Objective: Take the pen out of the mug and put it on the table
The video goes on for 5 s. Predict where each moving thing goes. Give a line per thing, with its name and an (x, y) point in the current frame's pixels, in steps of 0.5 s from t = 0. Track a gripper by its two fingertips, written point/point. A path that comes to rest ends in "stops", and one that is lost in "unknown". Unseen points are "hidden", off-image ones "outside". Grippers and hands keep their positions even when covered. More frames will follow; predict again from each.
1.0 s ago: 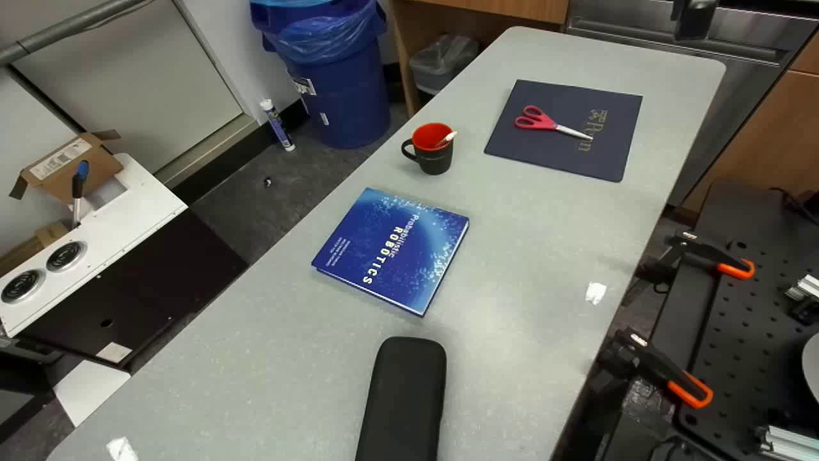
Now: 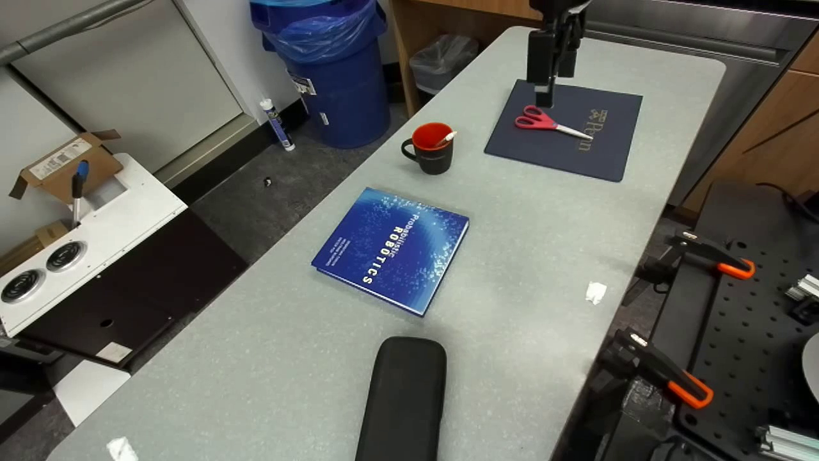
white pen: (439, 149) (439, 149) (439, 149) (439, 149) (439, 149) (439, 148) (439, 142) (453, 124) (523, 115) (544, 151) (527, 171)
black robot gripper: (544, 106)/(566, 77) (515, 121)/(541, 93) (486, 136)/(516, 109) (464, 145)/(495, 119) (453, 142)/(484, 120) (455, 143)/(474, 129) (459, 134)/(465, 130) (476, 112)/(482, 108) (553, 95)/(558, 91) (568, 137)/(575, 132) (543, 154)/(553, 138)

